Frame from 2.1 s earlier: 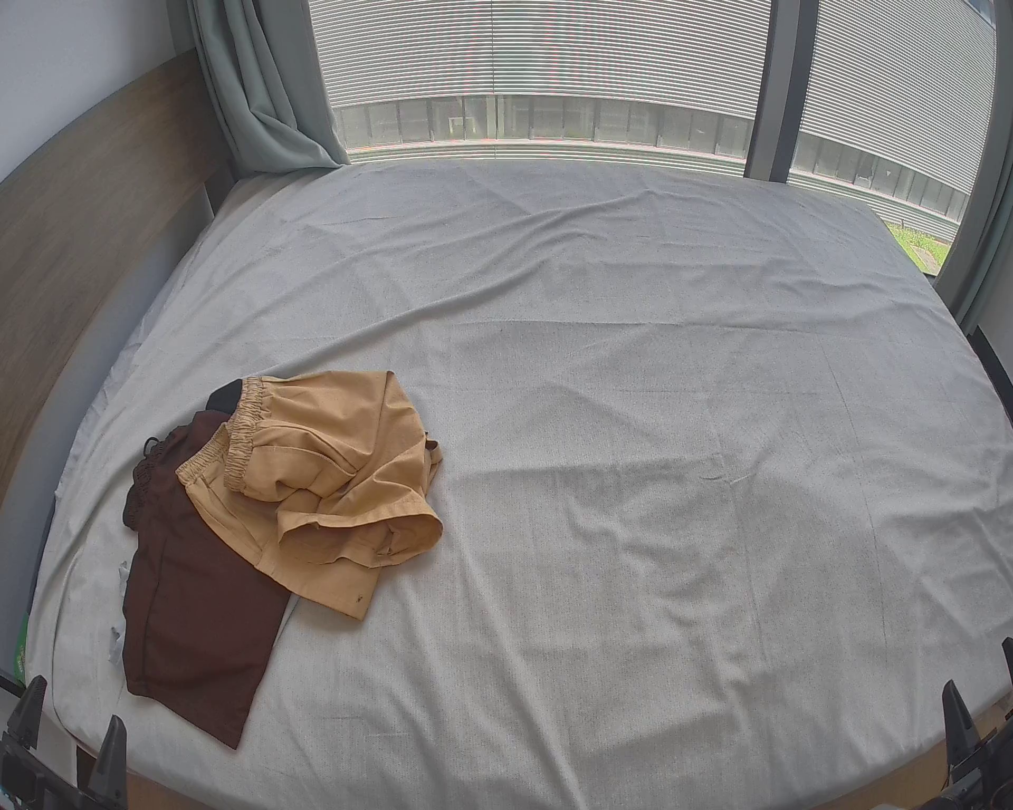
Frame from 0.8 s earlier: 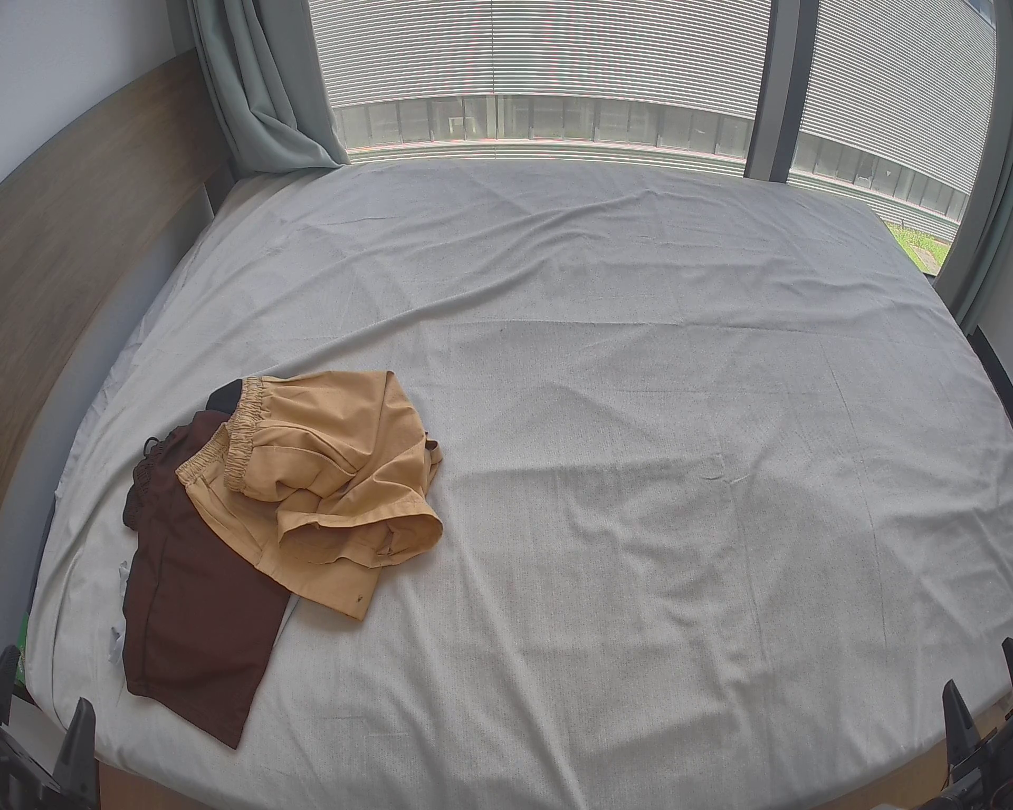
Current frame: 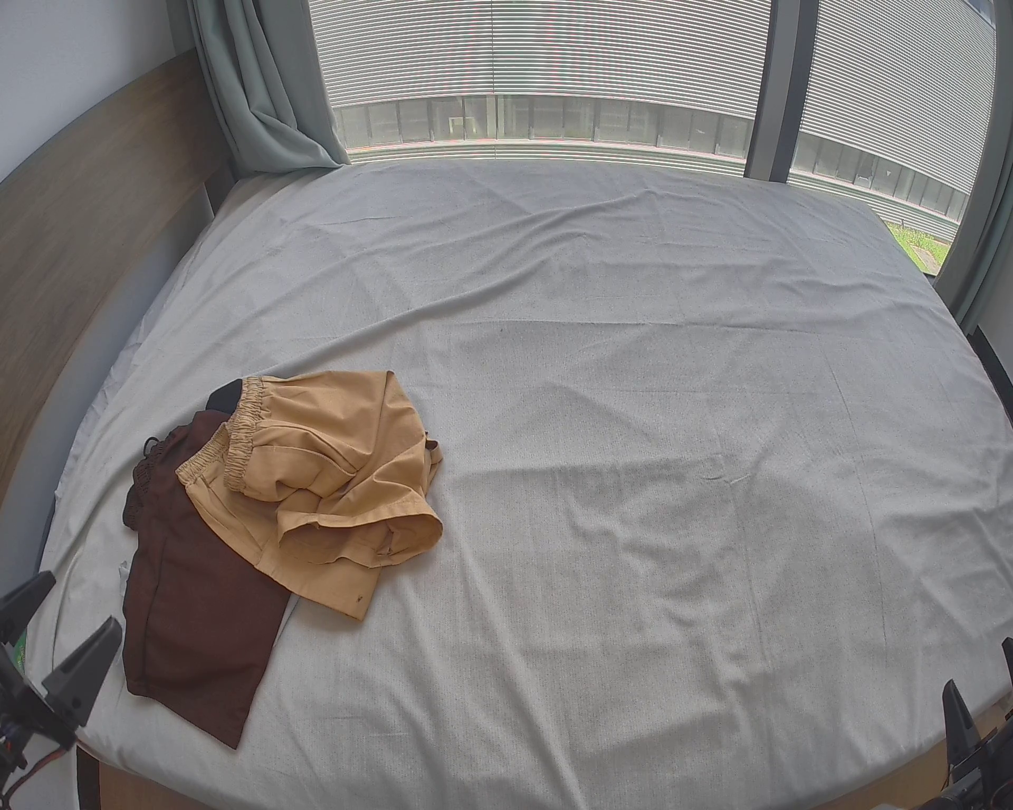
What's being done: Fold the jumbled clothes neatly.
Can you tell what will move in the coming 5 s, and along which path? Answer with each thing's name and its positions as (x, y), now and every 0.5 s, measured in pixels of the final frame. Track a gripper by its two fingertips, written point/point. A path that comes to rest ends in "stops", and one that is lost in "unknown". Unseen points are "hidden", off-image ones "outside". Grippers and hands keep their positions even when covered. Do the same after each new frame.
robot's left gripper: (55, 579)/(116, 627) (114, 503)/(179, 524) (154, 465)/(219, 470) (194, 442)/(253, 442) (204, 447)/(258, 444) (212, 448)/(261, 442) (225, 443)/(273, 435) (238, 440)/(284, 432) (253, 448)/(299, 442) (267, 445)/(312, 439) (288, 452)/(291, 452)

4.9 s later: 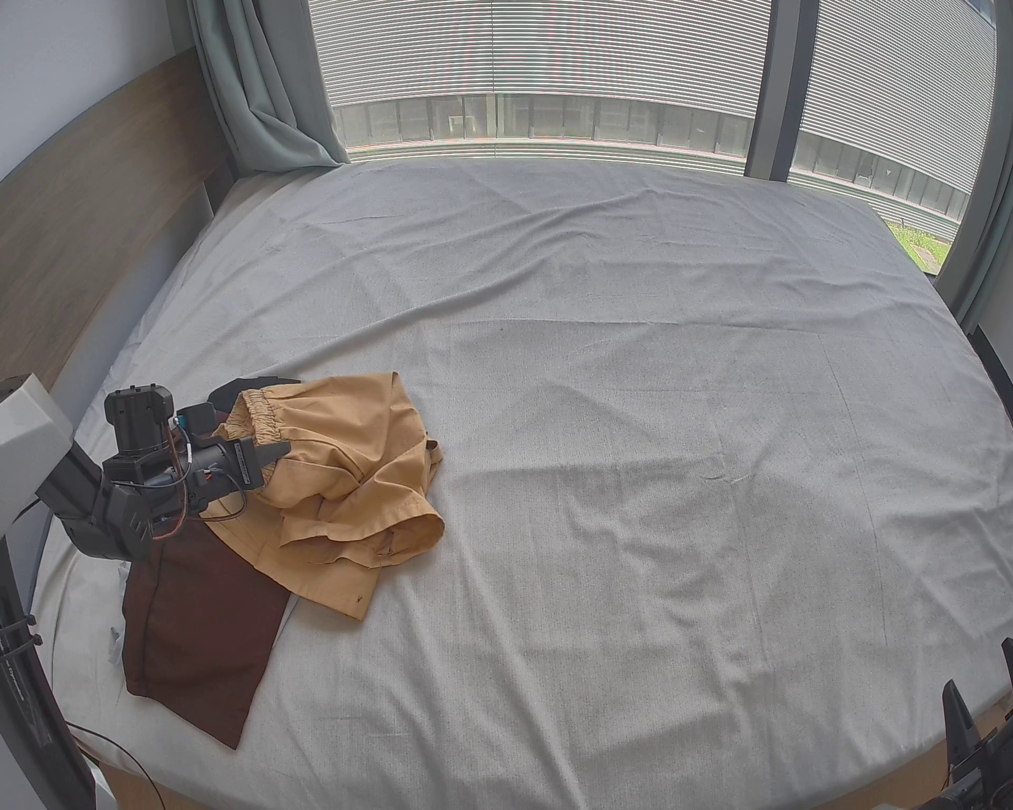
tan drawstring shorts: (324, 486) (326, 487) (328, 488) (330, 489) (335, 486) (341, 482) (353, 480) (370, 482) (398, 489) (447, 507) (512, 527)
robot's left gripper: (287, 449)/(290, 448) (286, 447)/(289, 446) (288, 431)/(290, 431) (295, 433)/(298, 432) (298, 413)/(300, 411) (321, 378)/(324, 375) (358, 351)/(361, 346) (414, 347)/(416, 342) (476, 357)/(479, 352) (574, 386)/(578, 382) (671, 421)/(675, 417)

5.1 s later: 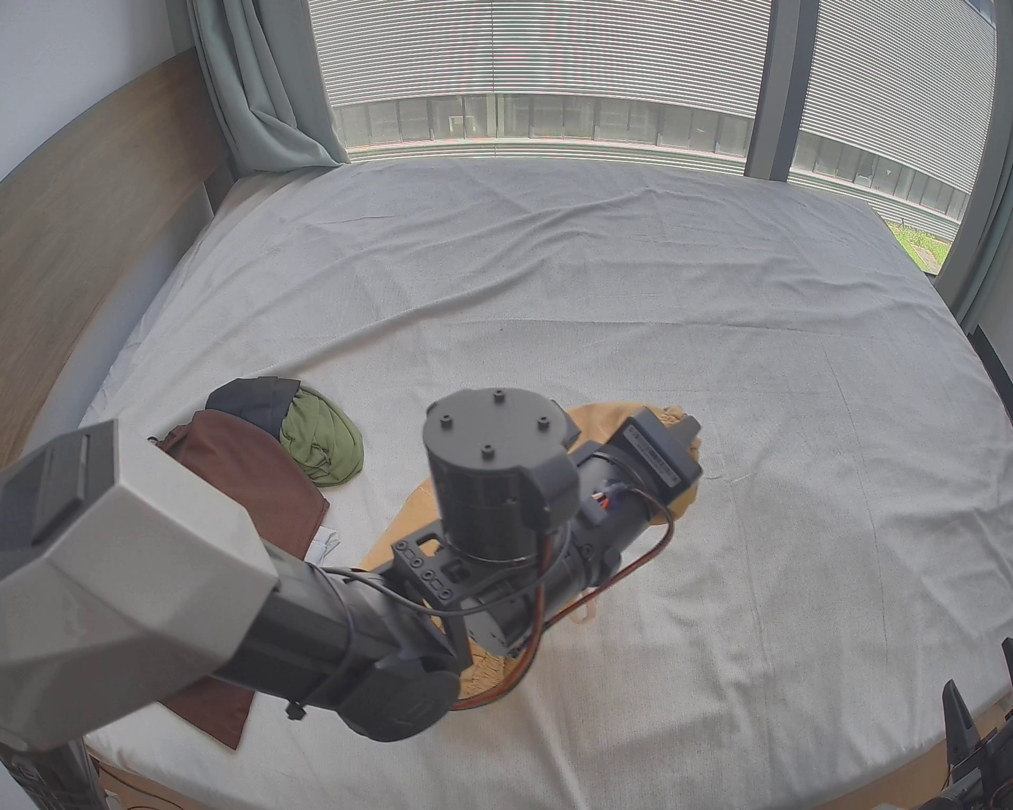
tan drawstring shorts: (526, 532) (622, 555) (731, 543) (705, 536) (656, 538) (621, 552) (600, 558) (581, 560) (570, 562) (560, 564) (552, 566)
robot's left gripper: (691, 431)/(696, 427) (788, 406)/(793, 401) (879, 281)/(883, 273) (745, 324)/(749, 318) (636, 362)/(639, 357) (572, 394)/(575, 389) (490, 433)/(493, 429) (439, 443)/(443, 440) (398, 433)/(401, 431) (371, 446)/(375, 444) (372, 463)/(376, 462)

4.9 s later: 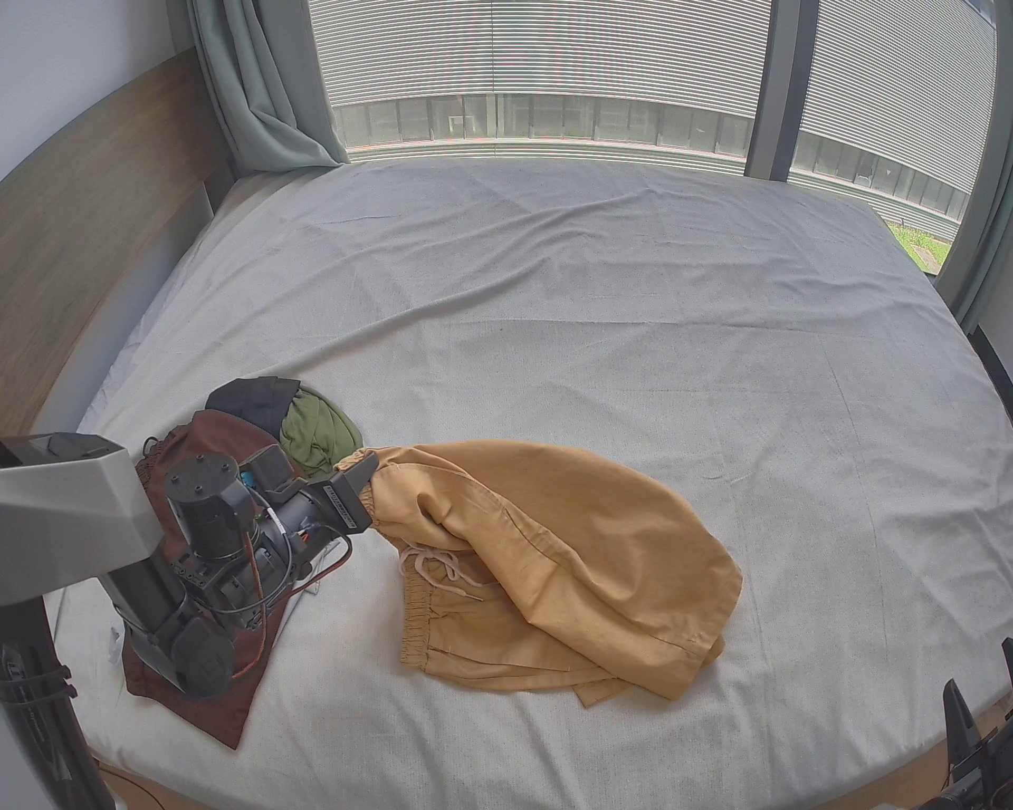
robot's left gripper: (372, 462)/(375, 461) (372, 466)/(376, 465) (372, 468)/(376, 467) (375, 470)/(378, 470) (380, 470)/(384, 469) (383, 474)/(387, 474) stops
robot's right gripper: (951, 681)/(1006, 640) (951, 681)/(1006, 640) (1002, 617)/outside (951, 574)/(986, 540) (885, 616)/(915, 567) (832, 626)/(864, 573) (787, 631)/(821, 598) (752, 658)/(789, 629) (722, 656)/(760, 634) (701, 668)/(742, 652) (679, 663)/(721, 646)

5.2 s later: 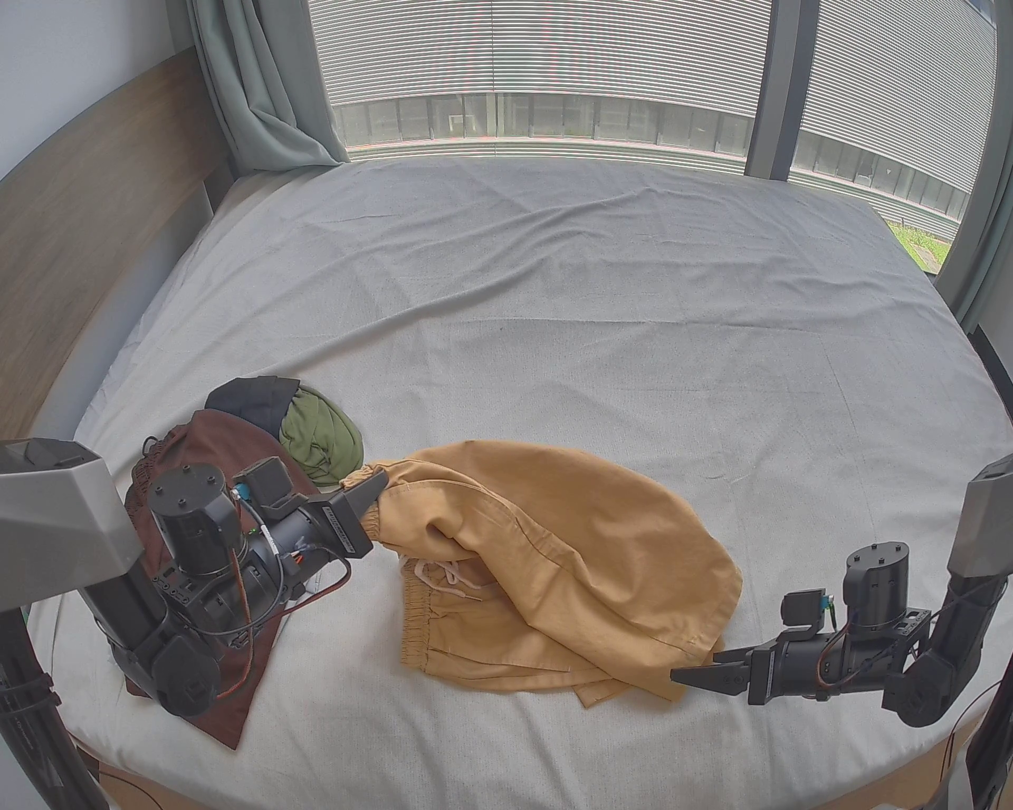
robot's left gripper: (381, 479)/(384, 479) (380, 478)/(384, 477) (380, 477)/(384, 477) (381, 480)/(385, 480) (367, 473)/(371, 473) (357, 490)/(360, 490) stops
robot's right gripper: (673, 671)/(715, 654) (659, 666)/(703, 655) (644, 652)/(687, 644) (671, 637)/(673, 636) (715, 581)/(717, 581) (712, 573)/(726, 573) (677, 590)/(710, 585) (651, 642)/(688, 629) (691, 602)/(693, 602) (743, 532)/(744, 532) (722, 544)/(730, 545)

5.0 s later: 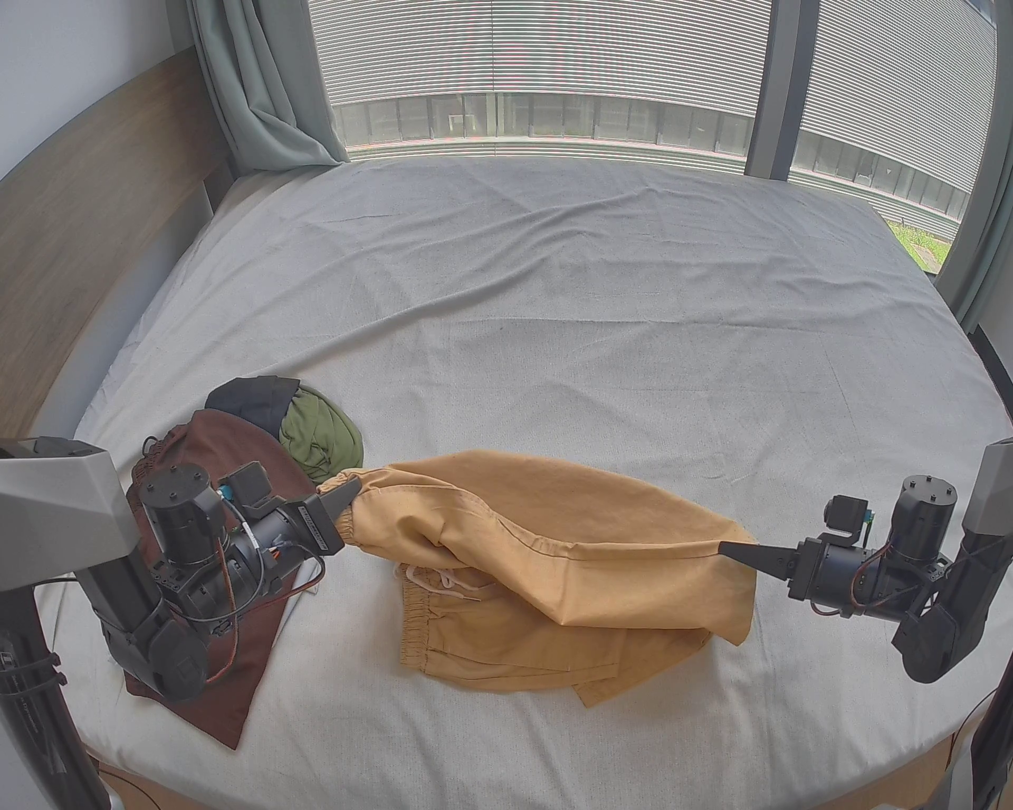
tan drawstring shorts: (551, 566) (546, 566) (544, 566) (544, 566) (544, 564) (540, 547) (533, 532) (528, 526) (524, 522) stops
robot's left gripper: (355, 486)/(359, 485) (354, 483)/(357, 482) (353, 479)/(356, 479) (353, 479)/(356, 478) (352, 476)/(356, 475) (348, 430)/(352, 429) (341, 397)/(345, 395) (337, 399)/(340, 398) (310, 392)/(313, 391) (300, 393)/(302, 392) (303, 400)/(305, 400)
robot's right gripper: (722, 544)/(730, 545) (678, 567)/(700, 565) (668, 585)/(695, 586) (654, 590)/(683, 589) (674, 576)/(676, 576) (696, 519)/(697, 519) (713, 478)/(714, 478) (723, 455)/(724, 455) (728, 444)/(729, 444) (740, 425)/(741, 426) (749, 413)/(749, 414)

